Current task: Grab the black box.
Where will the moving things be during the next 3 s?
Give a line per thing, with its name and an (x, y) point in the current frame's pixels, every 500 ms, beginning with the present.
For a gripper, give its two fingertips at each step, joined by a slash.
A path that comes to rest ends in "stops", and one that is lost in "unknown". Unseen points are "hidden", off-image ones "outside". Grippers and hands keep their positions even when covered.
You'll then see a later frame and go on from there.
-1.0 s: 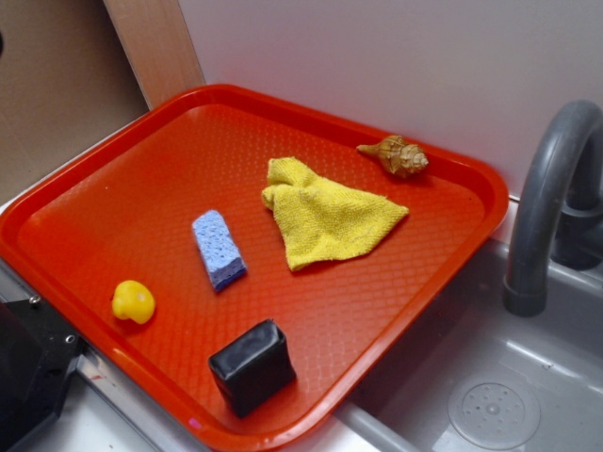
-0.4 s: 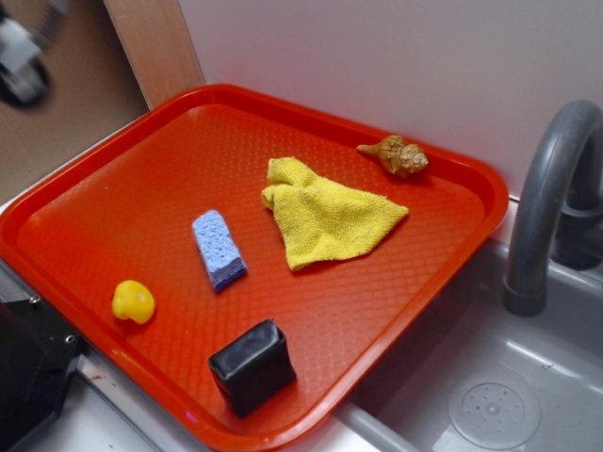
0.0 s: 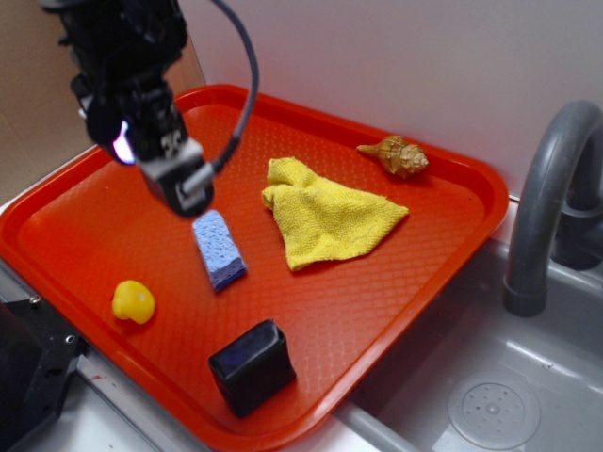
black box: (253, 368) (253, 368) (253, 368) (252, 371) (214, 330) (119, 199) (57, 66)
robot's right gripper: (156, 150)/(201, 185) (205, 207)/(248, 259) (246, 271)/(289, 327) (251, 328)/(292, 388) (253, 347)/(281, 386) (136, 194)/(158, 218) (93, 51)/(110, 60)

